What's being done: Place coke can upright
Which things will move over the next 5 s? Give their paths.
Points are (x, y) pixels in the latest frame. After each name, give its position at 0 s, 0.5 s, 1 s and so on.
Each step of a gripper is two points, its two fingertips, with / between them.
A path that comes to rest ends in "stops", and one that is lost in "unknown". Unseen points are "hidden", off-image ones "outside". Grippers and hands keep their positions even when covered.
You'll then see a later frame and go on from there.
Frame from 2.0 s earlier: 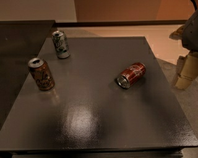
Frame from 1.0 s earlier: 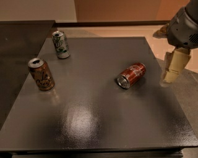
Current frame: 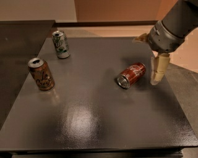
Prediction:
red coke can: (131, 75) (131, 75) (131, 75) (131, 75) (131, 75) (131, 75) (131, 75) (129, 75) (128, 73) (125, 64) (118, 51)
robot gripper: (132, 41)/(153, 84) (126, 43)/(153, 83) (121, 47)/(153, 82) (118, 51)/(154, 81) (118, 51)/(155, 80) (117, 53)/(154, 80) (117, 57)/(152, 82) (122, 63)/(141, 79) (123, 63)/(139, 76) (119, 55)/(135, 68) (113, 41)/(129, 55)

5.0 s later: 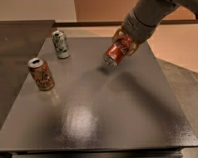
red coke can: (118, 51) (118, 51) (116, 50) (118, 48) (119, 45) (118, 45) (116, 45) (113, 47) (109, 48) (108, 51) (107, 53)
robot gripper: (113, 41)/(129, 55) (112, 41)/(128, 55) (110, 39)/(127, 52) (110, 38)/(129, 48) (110, 38)/(128, 44) (108, 39)/(125, 42) (107, 39)/(121, 39) (104, 42)/(118, 40) (100, 44)/(114, 41) (99, 48)/(113, 44) (97, 50)/(113, 46)

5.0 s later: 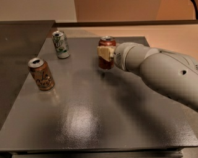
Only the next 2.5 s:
red coke can: (107, 53) (108, 55) (110, 58) (112, 59) (111, 60) (111, 61)
robot gripper: (97, 50)/(113, 46) (99, 53)/(115, 48) (101, 55)/(118, 50) (103, 57)/(120, 52) (98, 58)/(128, 51) (92, 60)/(136, 50)

